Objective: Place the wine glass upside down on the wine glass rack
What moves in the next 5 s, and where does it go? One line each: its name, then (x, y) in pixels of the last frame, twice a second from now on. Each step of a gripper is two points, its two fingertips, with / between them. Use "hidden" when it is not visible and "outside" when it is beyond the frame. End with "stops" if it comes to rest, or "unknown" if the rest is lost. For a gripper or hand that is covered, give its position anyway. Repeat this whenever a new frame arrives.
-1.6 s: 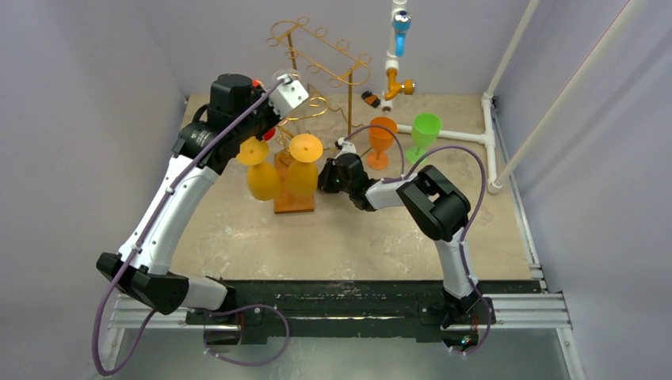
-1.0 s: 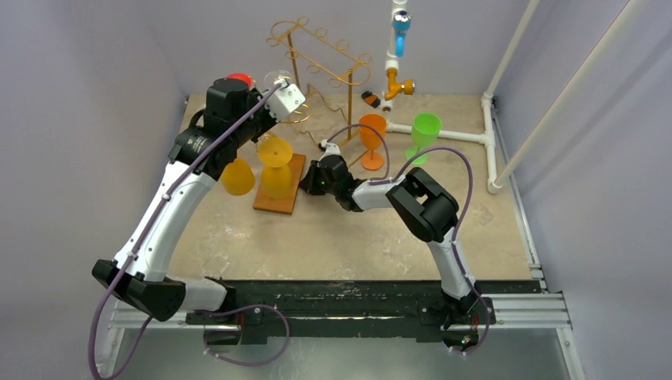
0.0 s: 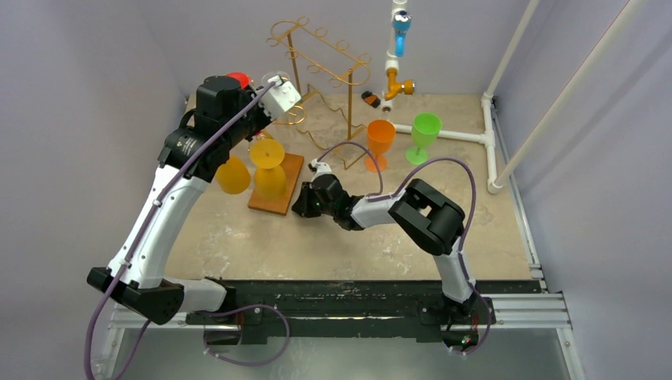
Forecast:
gold stand with wooden base: (267, 160) (261, 158) (255, 156) (249, 154) (246, 152) (243, 148) (240, 144) stops
yellow wine glass: (269, 169) (259, 170) (250, 172) (241, 169) (229, 166) (220, 164) (208, 158) (202, 152) stops
yellow wine glass: (228, 165) (220, 161) (212, 157) (205, 153) (198, 146) (193, 141) (188, 133) hidden (184, 120) stops
clear wine glass: (281, 108) (280, 110) (279, 111) (278, 111) (276, 112) (274, 115) (271, 115) stops
robot's left gripper: (257, 107)/(259, 110) (251, 109)/(253, 111) (241, 108)/(243, 109) (243, 111)/(245, 113) (243, 114)/(245, 116) (235, 96)/(238, 99) (247, 123)/(250, 128) (249, 142)/(254, 150) (252, 201)/(253, 206) (247, 225)/(247, 229) (254, 210)/(253, 212)
robot's right gripper: (293, 207)/(296, 207) (287, 204)/(290, 204) (280, 203)/(283, 202) (274, 202)/(277, 202) (266, 200)/(269, 201) (260, 199)/(263, 199) (251, 195)/(255, 195) (249, 190)/(254, 191) (284, 194)/(286, 194) (304, 202)/(306, 203) (319, 198)/(321, 198)

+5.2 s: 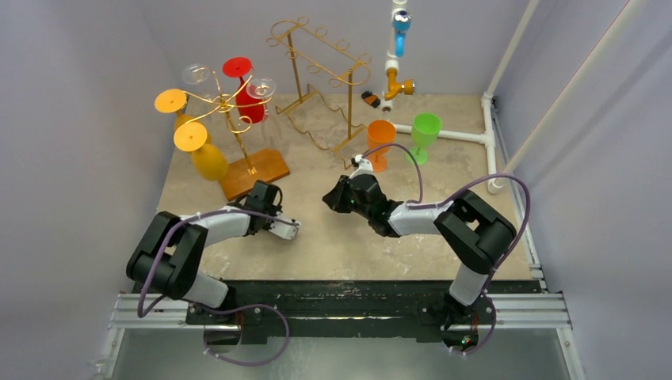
gold stand with wooden base: (238, 141) (238, 140) (236, 133) (232, 125) stops
yellow wine glass: (202, 152) (201, 150) (194, 140) (187, 128) (184, 122) stops
yellow wine glass: (184, 120) (184, 119) (185, 108) (185, 96) (186, 91) stops
clear wine glass: (207, 94) (207, 92) (211, 86) (215, 78) stops
robot's left gripper: (254, 204)/(253, 206) (250, 192)/(249, 193) (245, 185)/(245, 186) (238, 178)/(238, 179) (230, 172)/(230, 189) (238, 197)/(239, 217) (250, 214)/(248, 234) (257, 208)/(257, 229) stops
robot's right gripper: (323, 197)/(325, 198) (325, 193)/(327, 193) (325, 193)/(327, 193) (325, 193)/(327, 194) (328, 167)/(339, 168) (335, 120)/(351, 120) (336, 110)/(355, 109) (336, 111)/(347, 110) (342, 110)/(343, 109) (338, 111)/(357, 109) (339, 114)/(347, 112)

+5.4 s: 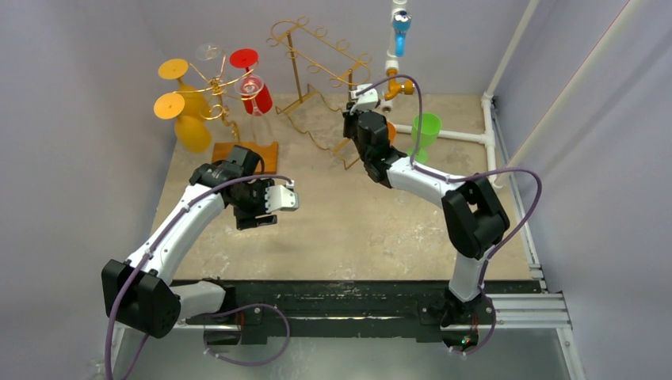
orange wine glass: (379, 144) (379, 144) (379, 144) (386, 150) (400, 161) (415, 173) stops
long gold wire rack: (320, 92) (320, 92) (319, 92) (324, 100) (335, 114) (349, 129) stops
robot's left gripper: (256, 205)/(257, 226) (256, 205)/(257, 226) (256, 203)/(257, 224) (257, 202)/(258, 223) (257, 202)/(258, 223) (258, 202)/(259, 222) (262, 192)/(264, 213) (266, 178)/(269, 199) (280, 123)/(284, 148) (314, 118)/(313, 145) (319, 103)/(318, 132)
robot's right gripper: (346, 111)/(347, 111) (344, 107)/(362, 105) (342, 106)/(349, 105) (346, 110)/(350, 109) (360, 127)/(364, 126) (377, 144)/(381, 144) (375, 151)/(399, 146) (422, 154)/(441, 159) (433, 127)/(450, 136) (435, 125)/(450, 133) (436, 129)/(441, 131)

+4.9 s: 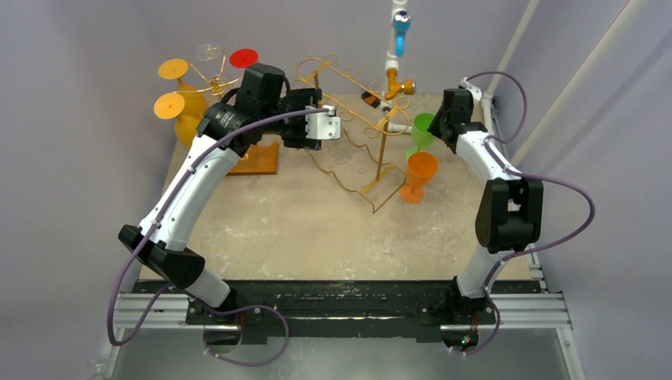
green wine glass: (423, 138) (429, 124) (440, 120) (447, 124) (452, 127) (459, 129) (443, 116) (427, 103) (420, 101) (406, 108) (375, 125)
robot's left gripper: (317, 104)/(316, 134) (332, 96)/(328, 122) (346, 94)/(341, 116) (358, 110)/(355, 123) (371, 118)/(369, 131) (368, 111)/(365, 144) (316, 106)/(330, 149) (348, 114)/(364, 153) (370, 114)/(379, 135) (374, 108)/(375, 110) (322, 94)/(324, 98)
robot's right gripper: (435, 127)/(442, 131) (448, 124)/(448, 124) (465, 115)/(466, 116) (471, 122)/(471, 122) (475, 123)/(476, 123) (486, 126)/(486, 126) (506, 100)/(507, 100) (460, 85)/(461, 85) (452, 85)/(452, 85) (435, 96)/(444, 92) (409, 137)/(427, 118)

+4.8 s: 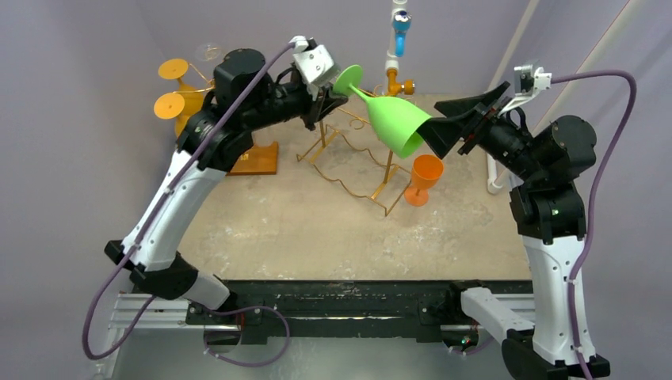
green wine glass: (387, 115) (348, 144) (308, 172) (314, 174) (325, 175) (322, 159) (316, 141) (343, 140) (375, 142) (363, 147) (349, 152)
robot's left gripper: (348, 95)/(349, 98) (292, 119)/(293, 122) (287, 133)/(288, 136) (289, 138)/(290, 141) (287, 132)/(291, 164) (267, 123)/(280, 162) (262, 126)/(277, 165) (273, 131)/(283, 165) (294, 117)/(298, 135) (299, 98)/(304, 115) (304, 105)/(309, 132)
robot's right gripper: (415, 118)/(437, 103) (389, 171)/(399, 148) (328, 181)/(339, 158) (292, 203)/(305, 176) (300, 198)/(318, 178) (292, 176)/(315, 163) (294, 149)/(320, 140) (321, 147)/(347, 142) (348, 146)/(375, 143) (367, 143)/(394, 140) (339, 159)/(366, 153)

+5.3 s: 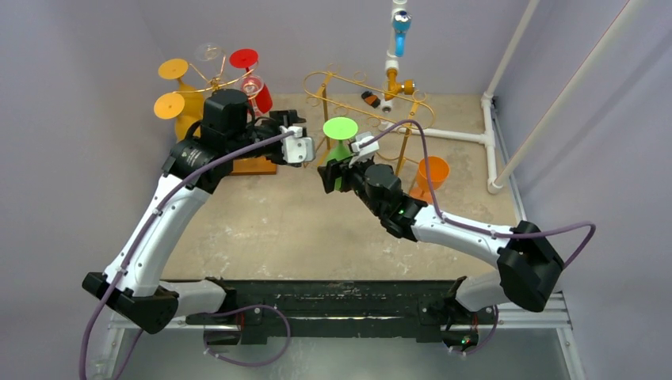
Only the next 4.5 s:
green wine glass: (340, 155) (332, 164) (323, 173) (320, 181) (331, 171) (331, 146) (331, 138) (334, 138) (336, 138) (336, 131)
robot's left gripper: (306, 121)/(308, 145) (303, 137)/(303, 156) (302, 144)/(302, 147) (306, 148)/(306, 152) (300, 127)/(301, 161) (290, 118)/(296, 154) stops
robot's right gripper: (319, 168)/(344, 158) (296, 190)/(317, 173) (293, 192)/(314, 175) (302, 198)/(322, 181) (308, 190)/(330, 175) (311, 153)/(336, 142) (310, 153)/(334, 144) (314, 148)/(339, 140) (316, 148)/(341, 141) (318, 148)/(346, 142)

